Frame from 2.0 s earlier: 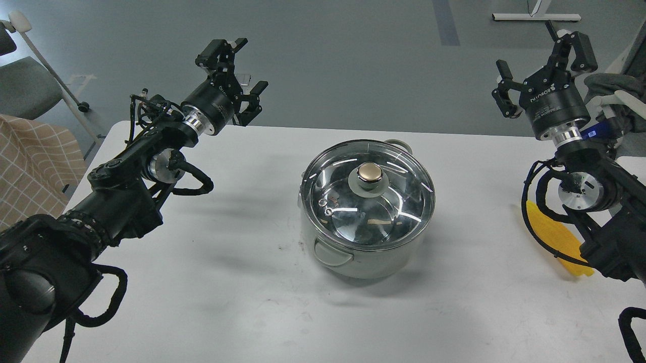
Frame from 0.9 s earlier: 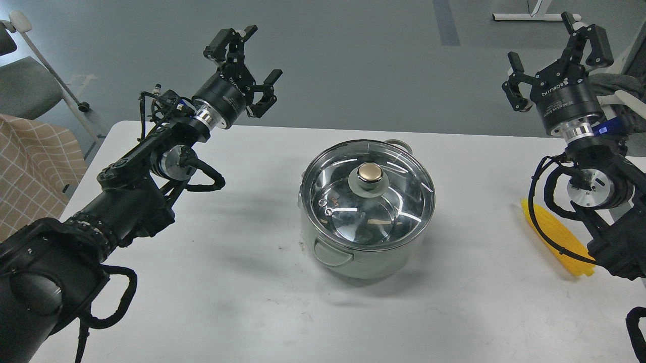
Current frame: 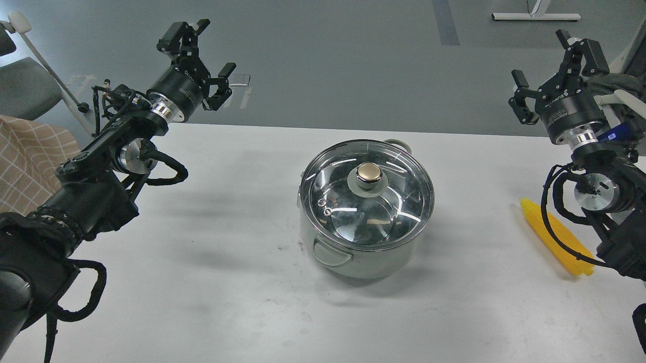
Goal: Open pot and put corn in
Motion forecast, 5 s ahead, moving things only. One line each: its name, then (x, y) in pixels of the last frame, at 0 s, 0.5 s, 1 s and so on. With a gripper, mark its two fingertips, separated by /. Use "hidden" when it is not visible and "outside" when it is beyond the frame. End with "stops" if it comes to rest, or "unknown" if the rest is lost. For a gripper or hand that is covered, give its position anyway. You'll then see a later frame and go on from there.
glass pot lid: (367, 195) (367, 195) (367, 195) (367, 195) (367, 195) (367, 195) (367, 195) (367, 195) (367, 195) (368, 194) (362, 178)
robot's left gripper: (205, 24)/(231, 63) (195, 12)/(229, 50) outside/(257, 14) (337, 78)/(312, 59) (380, 155)/(358, 118) (386, 177)/(364, 142) (385, 183)/(364, 151) (385, 187)/(364, 157) (385, 187)/(365, 159) (384, 181)/(373, 166) (386, 170)/(380, 162)
robot's right gripper: (556, 34)/(515, 71) (556, 26)/(514, 64) (559, 30)/(518, 68) (558, 31)/(517, 68) (552, 35)/(512, 72) (549, 39)/(510, 76) (549, 40)/(510, 77) (549, 44)/(510, 80) stops

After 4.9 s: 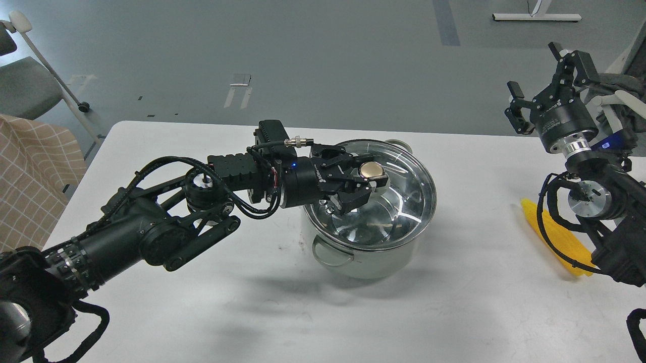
glass pot lid: (370, 194) (342, 142) (211, 131) (159, 188) (165, 206) (167, 216) (167, 219) stops
robot's left gripper: (383, 176)/(377, 168) (362, 131)/(355, 122) (223, 120)/(216, 111) (171, 172)/(163, 165) (168, 194)/(159, 189) (174, 195)/(166, 191) (169, 200)/(160, 197) (172, 207)/(158, 202) (175, 213)/(145, 203) (163, 150)/(130, 143) (150, 8)/(145, 37)
robot's right gripper: (549, 47)/(510, 83) (551, 47)/(512, 83) (551, 48)/(512, 84) (550, 53)/(512, 89) (549, 58)/(511, 93) (550, 59)/(512, 94) (549, 62)/(511, 97) (549, 63)/(512, 97) (549, 63)/(511, 97) (555, 57)/(517, 92) (568, 44)/(555, 83)

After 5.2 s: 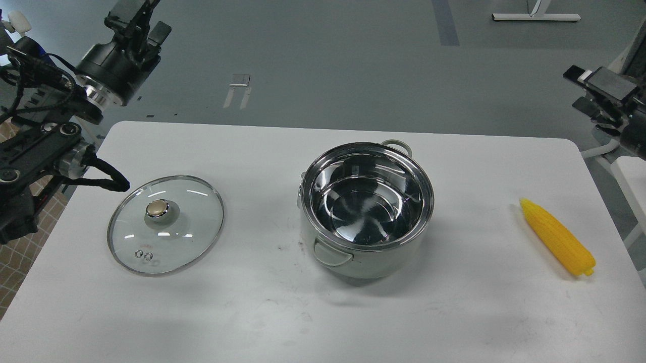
yellow corn cob: (558, 238) (558, 238) (558, 238) (558, 238) (555, 238) (561, 173) (487, 127) (422, 152) (373, 178) (368, 193) (366, 201)
robot's left gripper: outside/(168, 25) outside/(214, 28) outside/(221, 31) outside/(224, 31) outside/(226, 31) outside/(228, 30) stops
robot's right gripper: (565, 81)/(575, 108) (584, 196)/(622, 190) (564, 232)/(601, 222) (547, 243)/(581, 233) (539, 243)/(549, 240) (541, 179)/(547, 176) (433, 105)/(438, 100) (376, 166)/(380, 160) (365, 192)/(369, 184) (361, 210)/(368, 197) (360, 217)/(369, 198)

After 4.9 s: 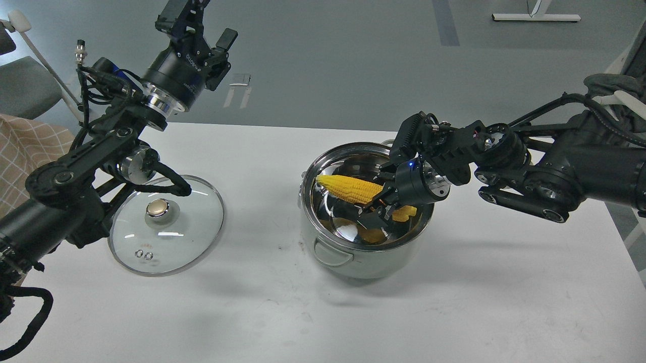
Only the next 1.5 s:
yellow corn cob: (366, 197) (364, 213) stops
robot's right gripper: (360, 214)/(367, 198) (364, 222)/(377, 193) (354, 170)/(376, 139) outside

